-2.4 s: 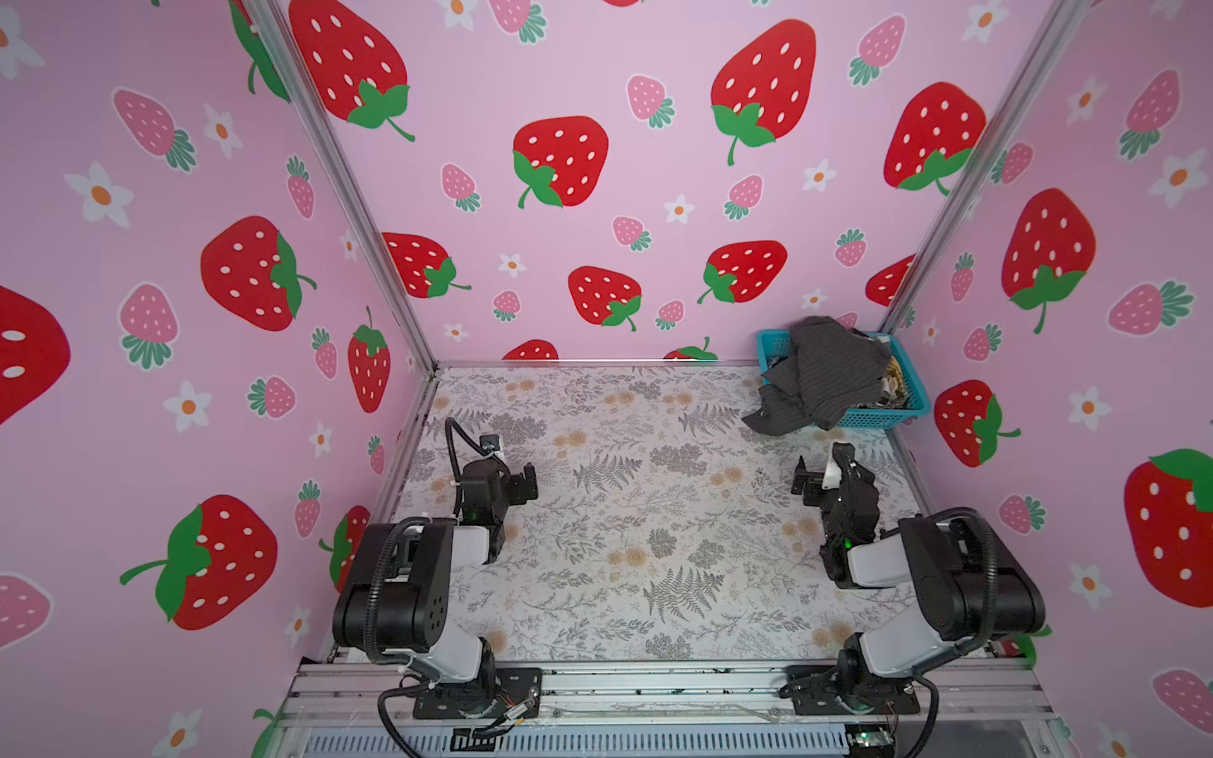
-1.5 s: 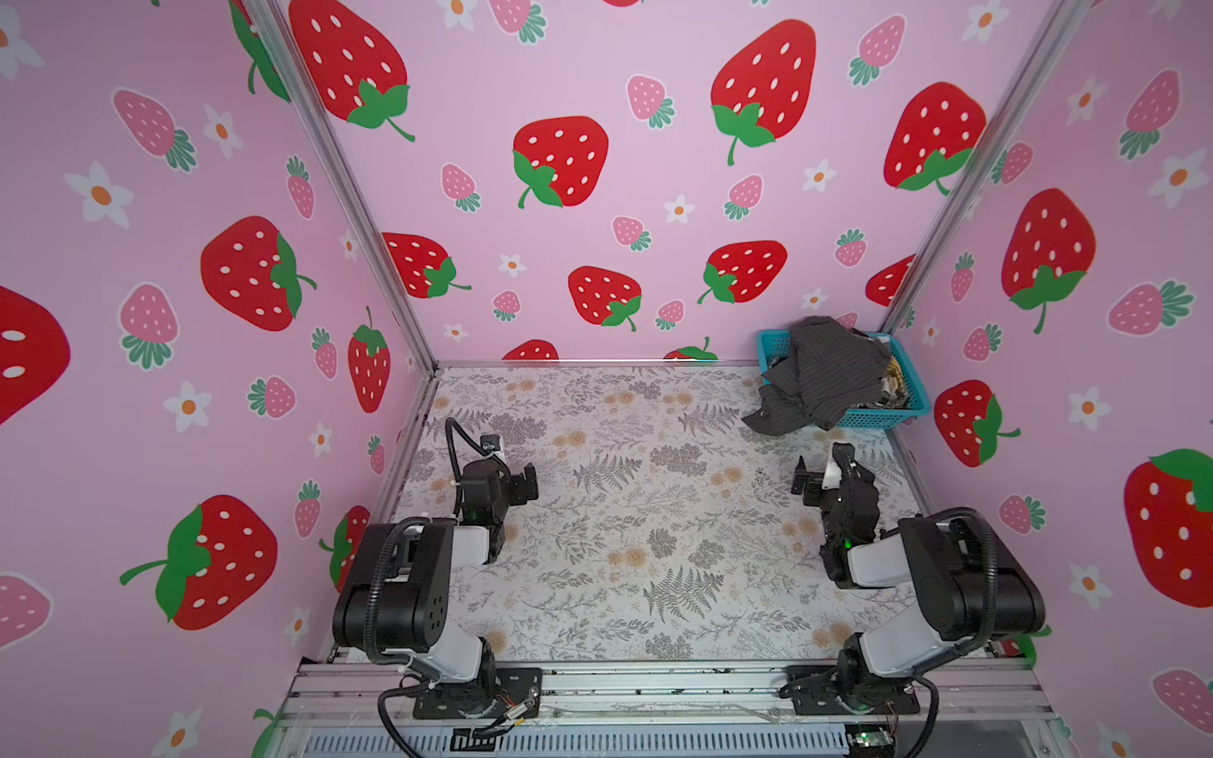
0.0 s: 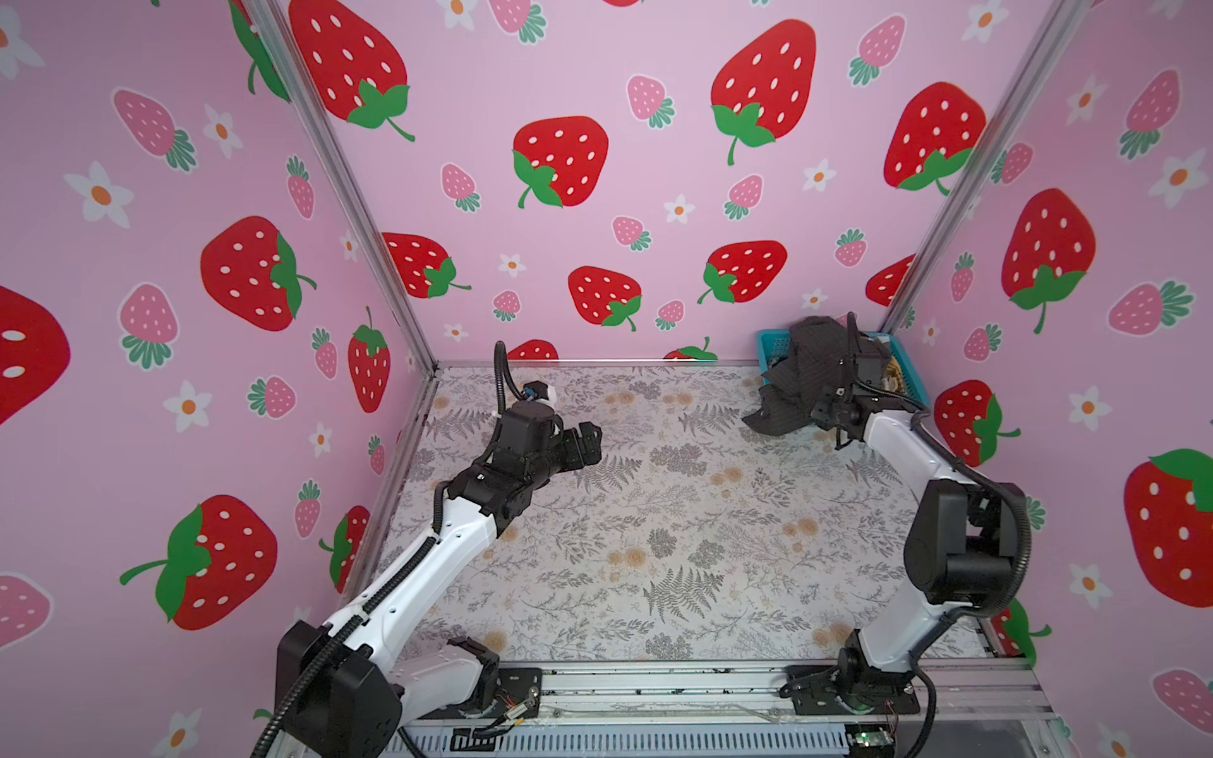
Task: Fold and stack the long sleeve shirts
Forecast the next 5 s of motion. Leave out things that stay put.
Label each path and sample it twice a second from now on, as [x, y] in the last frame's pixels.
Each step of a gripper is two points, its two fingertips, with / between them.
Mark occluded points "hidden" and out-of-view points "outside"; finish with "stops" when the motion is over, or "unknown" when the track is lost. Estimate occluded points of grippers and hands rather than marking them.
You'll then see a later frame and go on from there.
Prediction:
dark gray long sleeve shirt: [817, 375] [804, 377] [729, 398] [695, 425] [703, 432] [711, 443] [704, 434] [697, 424] [558, 373] [598, 447] [626, 476]
robot's left gripper: [558, 441]/[600, 431] [565, 443]/[608, 434] [600, 438]/[643, 439] [635, 465]/[674, 477] [632, 455]/[633, 455] [634, 486]/[677, 496] [638, 508]/[672, 519] [539, 419]/[539, 418] [290, 314]/[291, 314] [516, 487]/[516, 487] [609, 524]/[609, 524]
robot's right gripper: [822, 403]/[847, 413] [787, 361]/[788, 361] [738, 281]/[739, 281] [718, 287]/[718, 286] [734, 294]/[735, 294] [735, 318]/[736, 318] [741, 318]/[742, 318] [726, 304]/[728, 304] [628, 263]/[629, 262] [690, 481]/[691, 480] [760, 515]/[761, 516]

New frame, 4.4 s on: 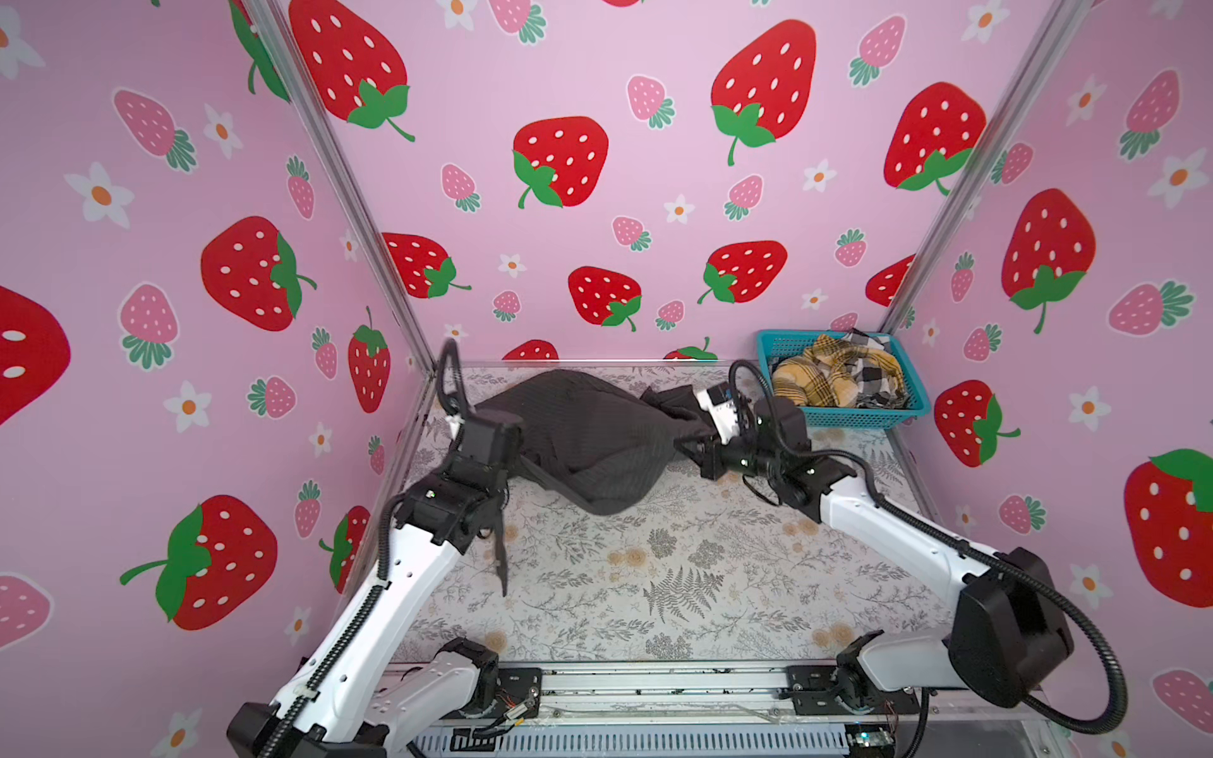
dark gray long sleeve shirt: [591, 440] [625, 476] [628, 477] [629, 478] [631, 476] [638, 472] [634, 472] [629, 472] [628, 447] [630, 448] [632, 483]
robot's left gripper: [484, 445]/[484, 445] [592, 523]/[593, 523] [602, 514]/[639, 519] [549, 585]/[598, 580] [583, 578]/[584, 578] [633, 358]/[636, 358] [518, 454]/[558, 442] [474, 504]/[499, 480] [479, 462]/[479, 462] [440, 412]/[441, 412] [488, 564]/[511, 541]
robot's right gripper: [675, 441]/[676, 441] [754, 506]/[755, 506] [763, 515]/[765, 515] [766, 505]/[767, 505] [760, 504]/[770, 506] [749, 502]/[785, 511] [753, 506]/[787, 516] [753, 513]/[768, 518] [764, 483]/[764, 483] [777, 414]/[778, 414] [783, 520]/[796, 526]

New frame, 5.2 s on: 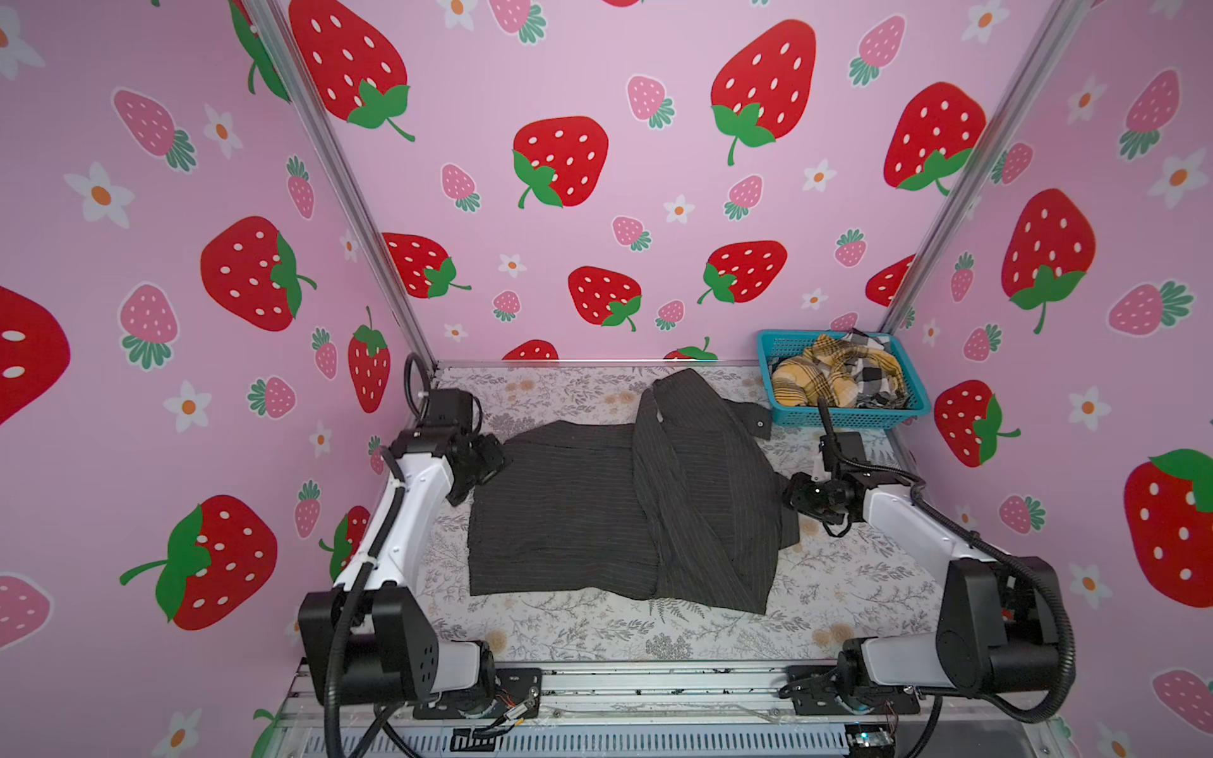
dark gray long sleeve shirt: [633, 502] [633, 502] [633, 501] [635, 502] [632, 501] [627, 495] [620, 476] [635, 470] stops
robot's left gripper: [470, 488]/[503, 461] [493, 436]/[521, 420] [523, 445]/[523, 444] [562, 432]/[563, 432] [475, 430]/[500, 419] [494, 453]/[511, 443] [523, 460]/[524, 459] [504, 460]/[524, 442] [483, 559]/[513, 528] [482, 584]/[504, 555] [490, 590]/[504, 571]
robot's right gripper: [781, 497]/[803, 506] [740, 506]/[752, 508] [734, 514]/[740, 515] [732, 510]/[736, 511] [732, 510]/[736, 511] [727, 509]/[736, 511] [712, 481]/[720, 483] [724, 474]/[750, 475] [730, 514]/[754, 513] [737, 531]/[750, 531] [737, 531]/[752, 531]

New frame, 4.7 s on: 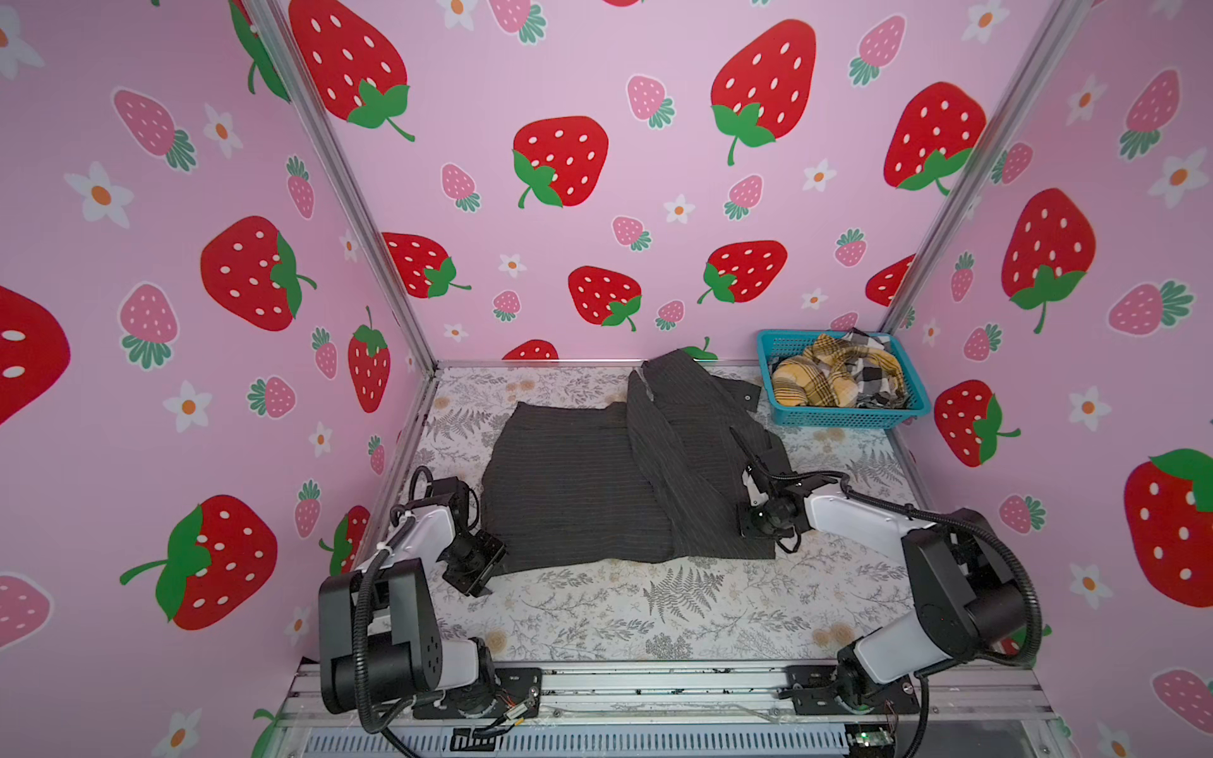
robot's left gripper: [491, 591]/[505, 572] [485, 589]/[501, 568] [496, 576]/[498, 574] [499, 553]/[499, 553] [497, 555]/[497, 555] [489, 493]/[490, 493] [497, 497]/[510, 484] [512, 473]/[519, 466] [516, 503]/[517, 502] [503, 521]/[516, 509] [574, 393]/[604, 382]
robot's right gripper: [738, 531]/[750, 531] [737, 531]/[753, 532] [737, 532]/[753, 533] [732, 530]/[749, 530] [746, 515]/[747, 515] [759, 468]/[759, 469] [737, 467]/[741, 468] [740, 460]/[757, 463] [739, 512]/[750, 514] [745, 515]/[762, 519] [727, 474]/[746, 478]

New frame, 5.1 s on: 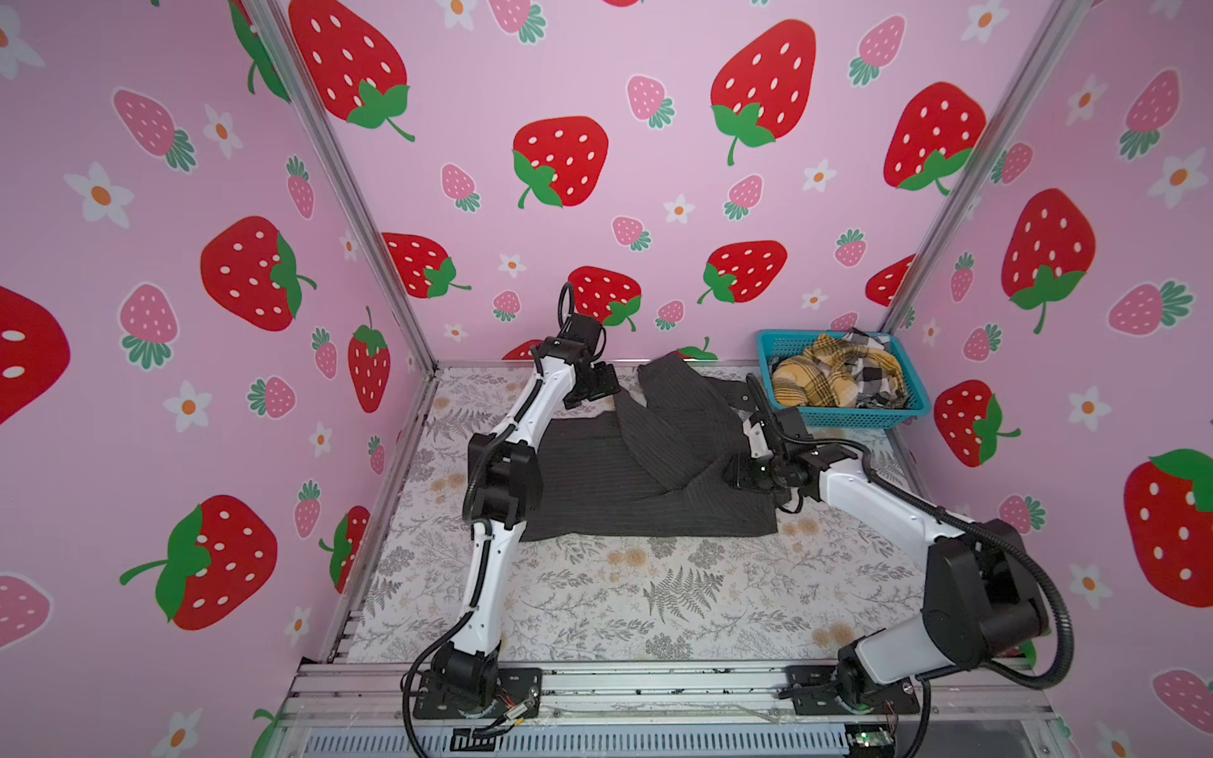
robot's left gripper: [584, 400]/[615, 389] [608, 400]/[639, 383] [623, 401]/[627, 399] [627, 345]/[629, 344] [561, 480]/[590, 466] [534, 489]/[564, 467] [551, 485]/[568, 465] [563, 471]/[563, 470] [544, 411]/[545, 410] [540, 451]/[541, 450] [537, 430]/[537, 429]
robot's right gripper: [721, 476]/[739, 479] [713, 512]/[730, 514] [713, 506]/[727, 507] [721, 535]/[733, 536] [720, 519]/[742, 522] [716, 505]/[736, 509] [716, 506]/[733, 508] [714, 501]/[737, 506] [695, 461]/[722, 479] [696, 487]/[717, 515] [709, 500]/[728, 526]

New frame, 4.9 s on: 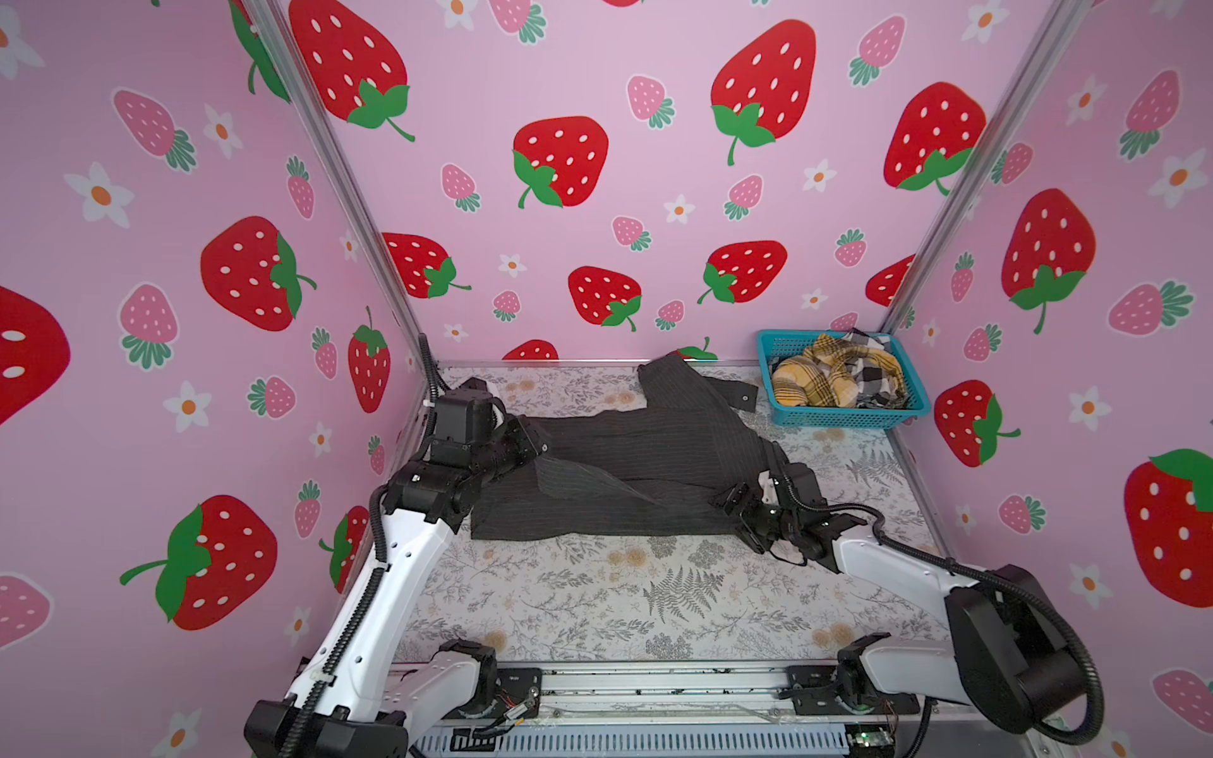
robot's left gripper: [537, 435]/[538, 435] [537, 427]/[538, 427] [534, 423]/[534, 423] [494, 438]/[494, 438] [489, 491]/[489, 491] [496, 406]/[496, 405] [481, 503]/[490, 487] [461, 487]/[468, 476] [518, 478]/[518, 478] [496, 524]/[497, 523] [482, 548]/[490, 536]
robot's right gripper: [710, 501]/[730, 527] [709, 493]/[719, 511] [716, 491]/[716, 491] [711, 483]/[712, 483] [706, 507]/[706, 507] [703, 485]/[703, 485] [698, 505]/[704, 515] [710, 499]/[724, 510] [705, 489]/[710, 491] [709, 516]/[713, 517] [710, 550]/[719, 552]

